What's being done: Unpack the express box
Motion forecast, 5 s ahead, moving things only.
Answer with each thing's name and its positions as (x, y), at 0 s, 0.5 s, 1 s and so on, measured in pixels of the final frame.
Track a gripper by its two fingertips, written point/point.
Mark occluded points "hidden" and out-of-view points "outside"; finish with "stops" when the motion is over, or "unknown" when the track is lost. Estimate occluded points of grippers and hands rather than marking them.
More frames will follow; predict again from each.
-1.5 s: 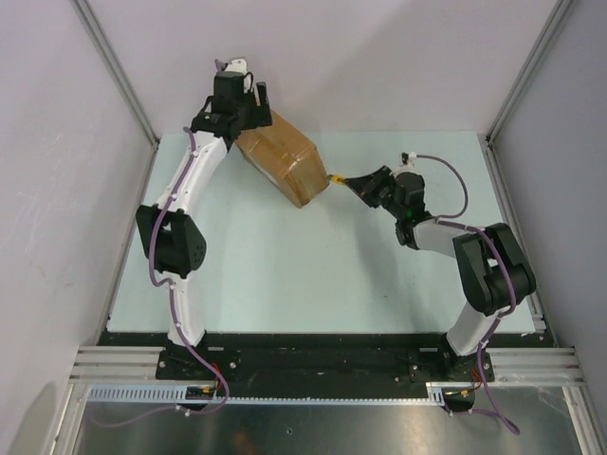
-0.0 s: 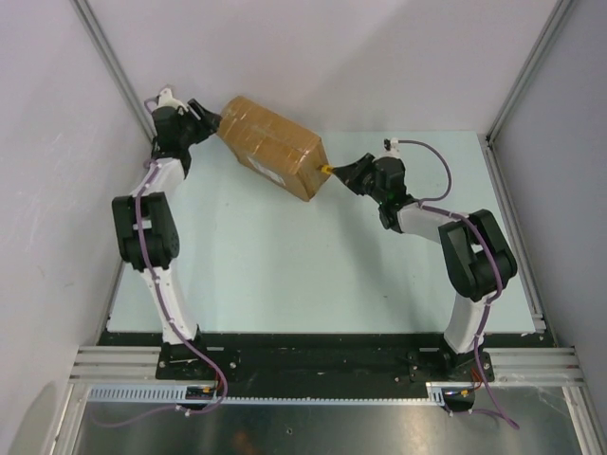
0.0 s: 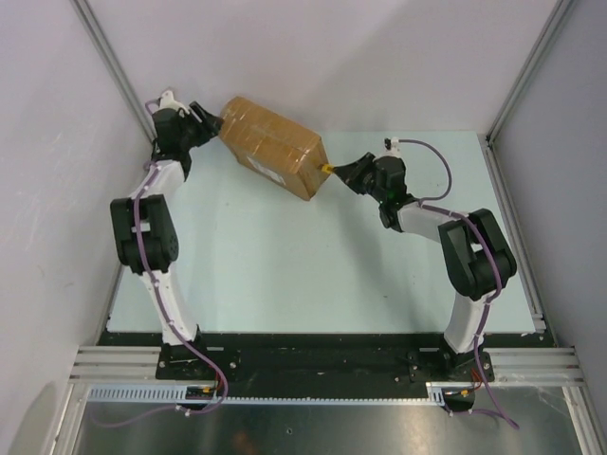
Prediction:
brown cardboard box: (274, 148) (272, 148) (269, 148) (270, 147) (284, 153) (294, 161) stops
yellow utility knife: (339, 173) (343, 169) (347, 163) (346, 150) (349, 143) (354, 139) (355, 137) (365, 133) (373, 129) stops
robot's left gripper: (210, 128)/(223, 120) (227, 163)/(244, 156) (191, 116)/(214, 106) (194, 126)/(208, 115) (219, 139)/(230, 130) (226, 142)/(240, 135) (284, 101)/(299, 102) (337, 132)/(346, 134) (325, 133)/(335, 135) (317, 125)/(324, 127) (318, 126)/(324, 128)
robot's right gripper: (335, 170)/(336, 171) (335, 168)/(336, 169) (344, 163)/(345, 164) (345, 148)/(346, 148) (341, 141)/(343, 141) (357, 134)/(358, 135) (347, 136)/(349, 137) (372, 127)/(374, 128) (370, 130)/(371, 131) (375, 136)/(375, 137) (373, 130)/(373, 131)

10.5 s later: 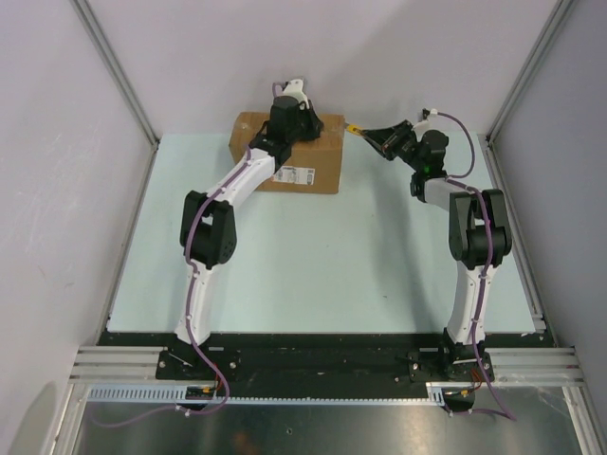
yellow utility knife: (365, 134) (366, 139) (365, 142) (365, 142) (366, 142) (355, 152) (344, 161) (326, 180) (355, 203) (363, 240) (363, 243)
robot's left gripper: (319, 127)/(320, 127) (319, 126)/(320, 126) (319, 126)/(320, 125) (319, 125)/(320, 125) (319, 125)/(320, 125) (318, 126)/(318, 126) (319, 127)/(319, 127) (319, 127)/(319, 127) (318, 124)/(328, 122) (294, 133)/(312, 130) (250, 118)/(270, 112)
robot's right gripper: (363, 134)/(363, 135) (367, 136)/(367, 137) (364, 141)/(365, 142) (366, 141)/(366, 142) (364, 141)/(364, 143) (357, 146)/(357, 148) (347, 155)/(346, 156) (321, 179)/(321, 181) (354, 203)/(355, 204) (358, 239)/(369, 243) (366, 198)/(387, 207)

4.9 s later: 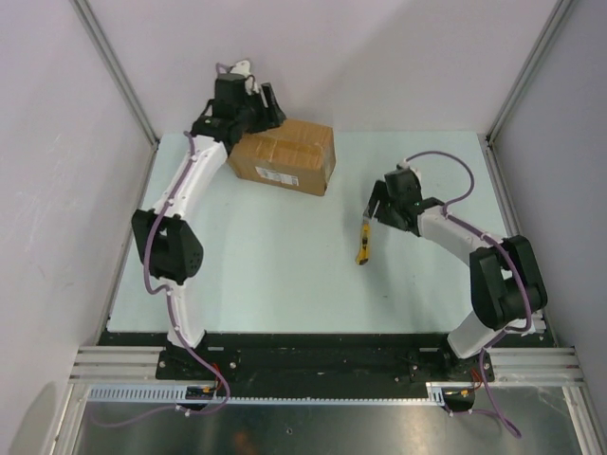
brown cardboard box: (277, 152) (277, 152) (275, 151) (277, 152) (277, 162) (274, 192) (276, 194) (275, 194) (277, 194) (282, 193) (287, 191)
robot's left gripper: (262, 121)/(283, 116) (187, 138)/(203, 125) (205, 152)/(217, 141) (219, 149)/(229, 139) (226, 147)/(235, 136) (252, 148)/(260, 137) (249, 131)/(261, 118) (201, 108)/(214, 93) (218, 140)/(226, 136) (244, 197)/(262, 190) (250, 197)/(271, 188)
robot's right gripper: (366, 212)/(388, 220) (344, 152)/(360, 162) (344, 130)/(358, 141) (324, 130)/(336, 139) (318, 162)/(326, 171) (301, 184)/(311, 194) (319, 154)/(341, 162) (294, 143)/(326, 134) (277, 177)/(302, 160) (291, 177)/(317, 161) (297, 174)/(322, 160)

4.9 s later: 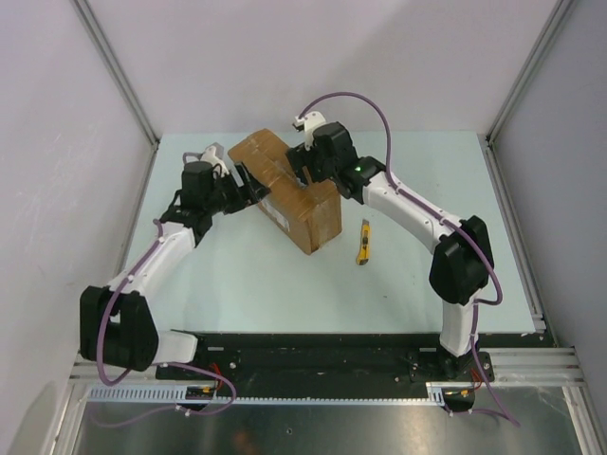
brown cardboard box: (287, 191) (290, 191) (301, 186) (303, 185) (304, 185) (308, 182) (311, 182) (315, 183) (302, 189) (293, 193) (292, 194)
robot's left gripper: (248, 198)/(269, 190) (265, 188)/(280, 181) (276, 181)/(281, 179) (278, 180)/(283, 178) (280, 179)/(285, 177) (279, 178)/(283, 176) (279, 177)/(286, 174) (270, 173)/(286, 169) (270, 155)/(292, 153) (259, 163)/(288, 169) (260, 170)/(291, 178)
robot's right gripper: (296, 174)/(322, 160) (297, 176)/(323, 163) (298, 171)/(325, 156) (294, 172)/(317, 158) (310, 167)/(319, 161) (332, 145)/(332, 145) (345, 149)/(346, 149) (347, 155)/(347, 156) (326, 169)/(326, 169) (326, 175)/(326, 175) (324, 174)/(325, 174)

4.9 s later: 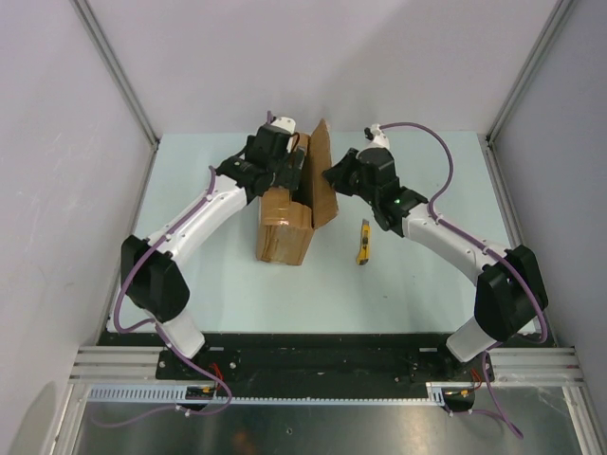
robot's left gripper: (260, 169)/(291, 177) (259, 175)/(286, 181) (249, 176)/(274, 175) (245, 180)/(263, 173) (237, 175)/(250, 172) (242, 185)/(250, 183) (239, 191)/(246, 190) (237, 195)/(242, 194) (237, 192)/(242, 192) (243, 191)/(247, 191) (251, 195)/(255, 195)
robot's right gripper: (324, 174)/(325, 175) (322, 176)/(322, 177) (322, 178)/(323, 178) (325, 178)/(326, 178) (328, 174)/(337, 177) (335, 173)/(338, 173) (327, 174)/(332, 176) (316, 173)/(318, 174) (308, 172)/(317, 177) (306, 154)/(330, 155) (278, 180)/(303, 167)

